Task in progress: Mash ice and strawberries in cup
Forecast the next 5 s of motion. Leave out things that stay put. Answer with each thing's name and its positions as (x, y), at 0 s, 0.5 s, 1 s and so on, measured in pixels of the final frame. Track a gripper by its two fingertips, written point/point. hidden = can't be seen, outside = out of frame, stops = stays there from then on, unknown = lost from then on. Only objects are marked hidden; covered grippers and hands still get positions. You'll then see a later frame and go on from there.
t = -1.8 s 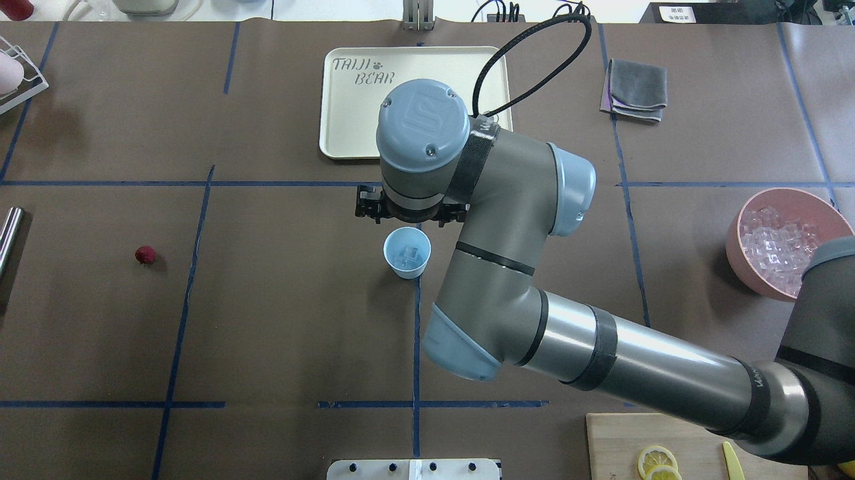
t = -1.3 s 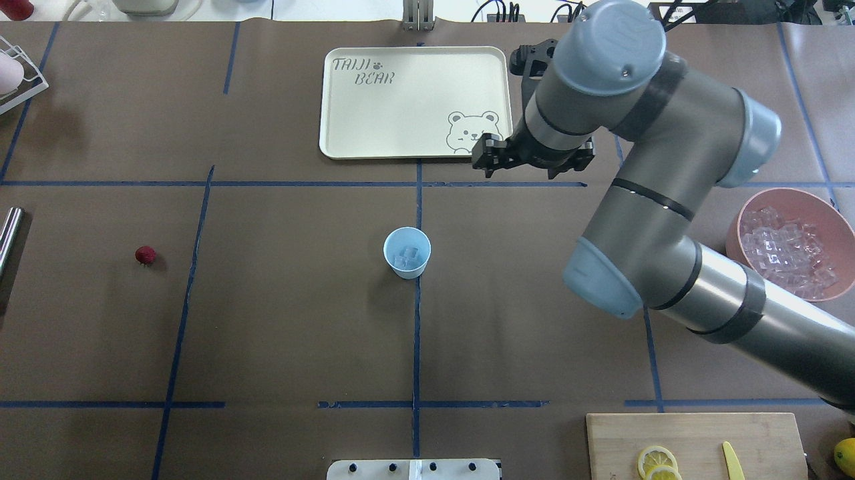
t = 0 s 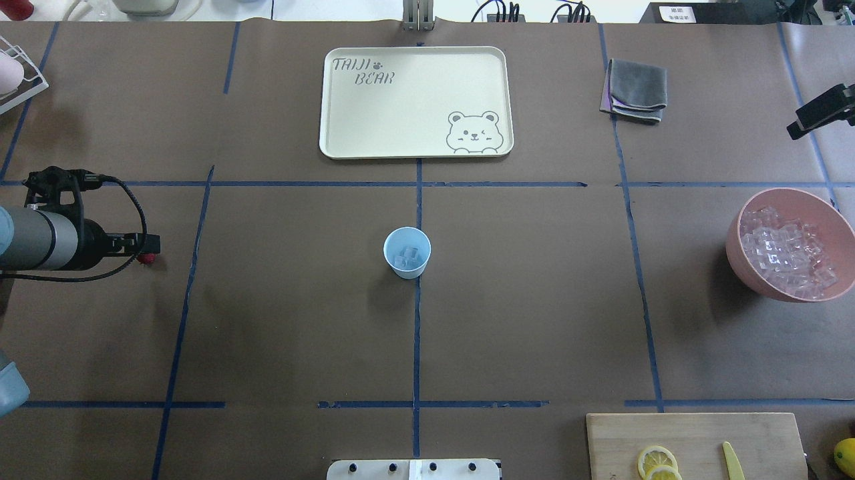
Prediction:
red strawberry: (146, 255) (146, 255) (146, 255) (146, 255) (146, 255) (146, 255) (151, 252) (178, 240) (259, 210) (350, 199) (390, 215)
robot's left gripper: (104, 249)/(156, 246) (111, 251)/(161, 249) (113, 252)/(161, 250) (120, 250)/(165, 249) (124, 251)/(164, 249) (129, 251)/(162, 250) (139, 250)/(156, 249) (166, 235)/(184, 234) (252, 206)/(271, 203) (346, 193)/(365, 187) (386, 216)/(404, 210)
robot's right gripper: (789, 134)/(842, 121) (817, 137)/outside (818, 138)/outside (818, 138)/outside (818, 137)/outside (818, 137)/outside (818, 137)/outside (849, 148)/outside outside outside outside

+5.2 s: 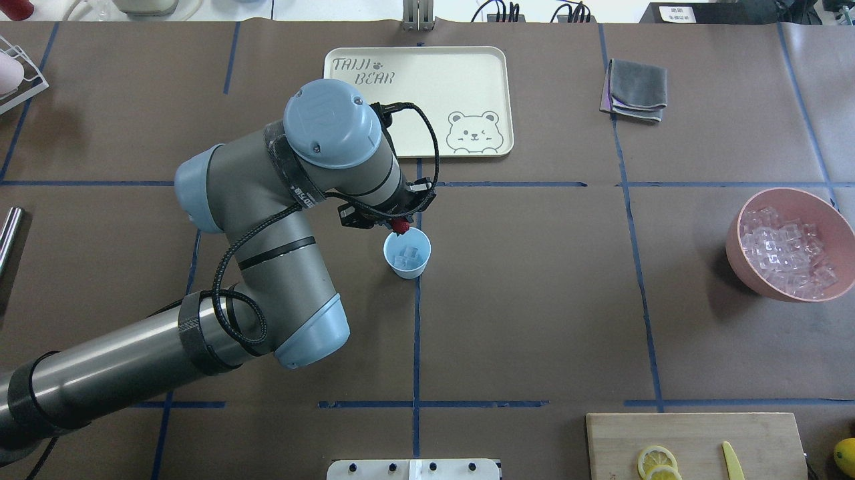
red strawberry: (399, 225) (402, 231) (403, 237) (403, 242) (403, 248) stops
robot's left gripper: (391, 224)/(408, 218) (395, 233)/(413, 227) (395, 234)/(413, 228) (382, 235)/(425, 225) (374, 234)/(427, 221) (283, 194)/(339, 186) (109, 167)/(165, 173) outside/(27, 182) outside/(8, 197) outside outside/(14, 207)

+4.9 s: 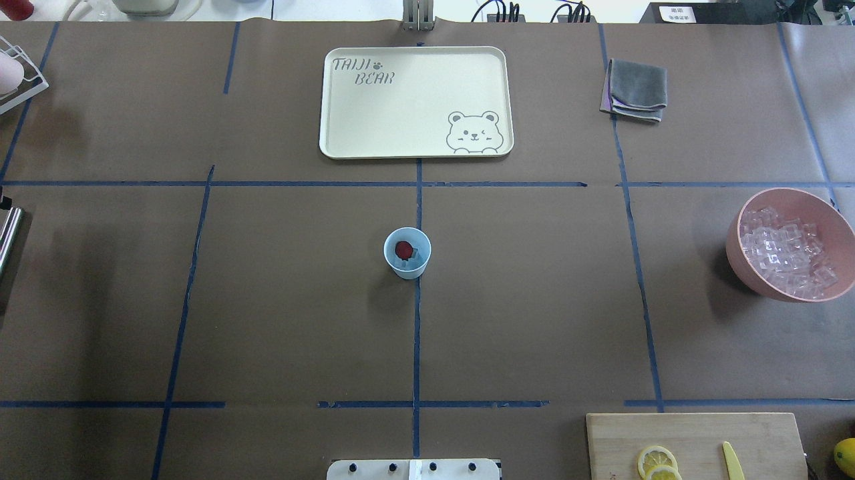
steel muddler with black tip: (3, 253) (3, 253) (3, 253) (3, 253) (3, 253) (3, 251) (8, 245) (48, 200) (96, 151) (202, 148) (298, 159)
robot's left gripper: outside/(8, 205) outside/(27, 217) outside/(23, 225) outside/(32, 233) outside/(31, 232) (3, 233)/(18, 234) (6, 226)/(21, 226) (39, 193)/(54, 195) (105, 110)/(119, 113) (202, 76)/(217, 81) (307, 122)/(320, 130)

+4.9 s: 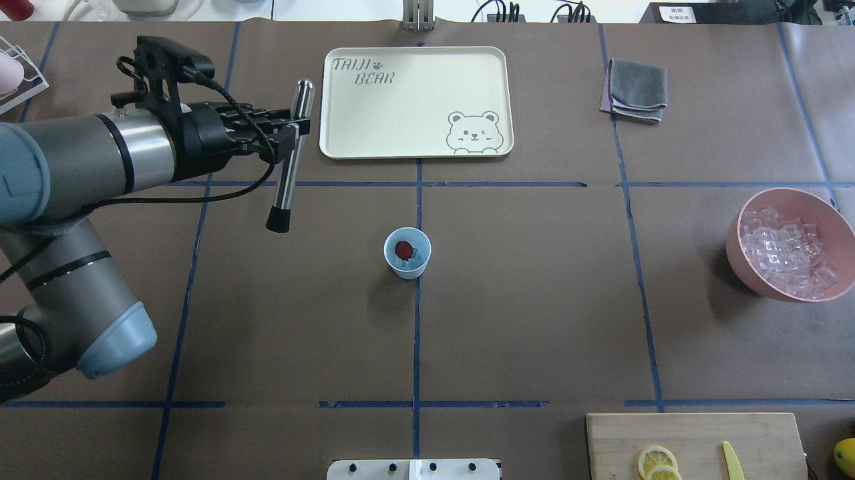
steel muddler with black tip: (291, 156) (333, 173) (366, 179) (371, 170) (378, 173) (390, 180) (404, 188) (407, 196) (405, 197) (403, 200) (401, 207)
robot's left gripper: (293, 116)/(307, 123) (346, 149)/(357, 158) (364, 145)/(375, 154) (361, 131)/(374, 139) (373, 143)/(389, 153) (389, 148)/(404, 158) (398, 158)/(413, 168) (400, 169)/(414, 179) (399, 169)/(413, 178) (396, 171)/(410, 181) (397, 178)/(411, 187)

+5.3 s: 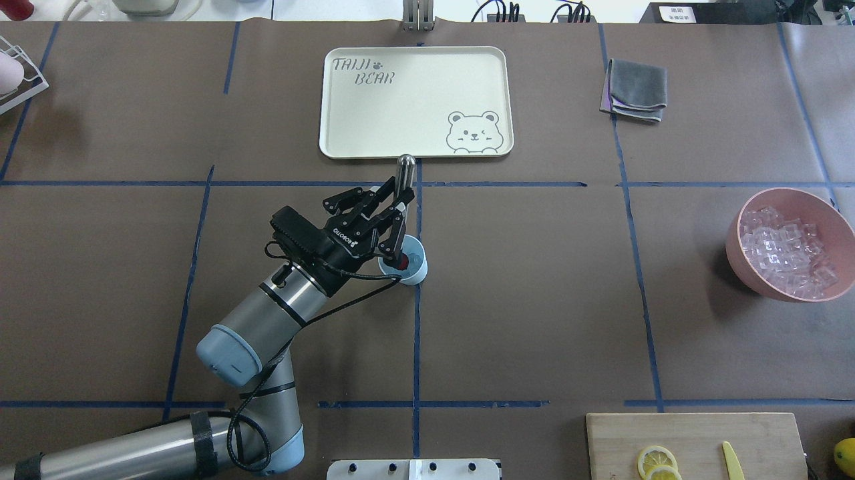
steel muddler with black tip: (399, 211) (408, 207) (416, 186) (380, 133) (310, 91) (229, 83) (150, 106) (73, 145) (12, 192) (0, 217) (0, 236)
robot's left gripper: (399, 181)/(412, 191) (407, 178)/(421, 187) (414, 157)/(429, 166) (388, 97)/(404, 107) (312, 42)/(324, 48) (224, 45)/(234, 46) (149, 69)/(159, 66) (66, 116)/(77, 110) (10, 168)/(24, 164) outside outside/(11, 215)

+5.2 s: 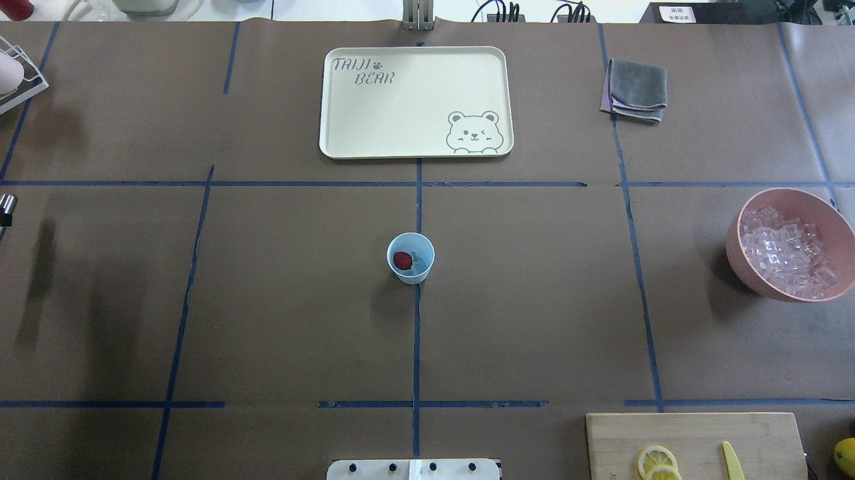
steel muddler with black tip: (0, 244) (0, 253) (0, 257) stops
robot's left gripper: outside/(8, 219) outside/(2, 230) outside/(1, 234) outside outside/(14, 238) outside/(18, 236) outside outside outside outside outside

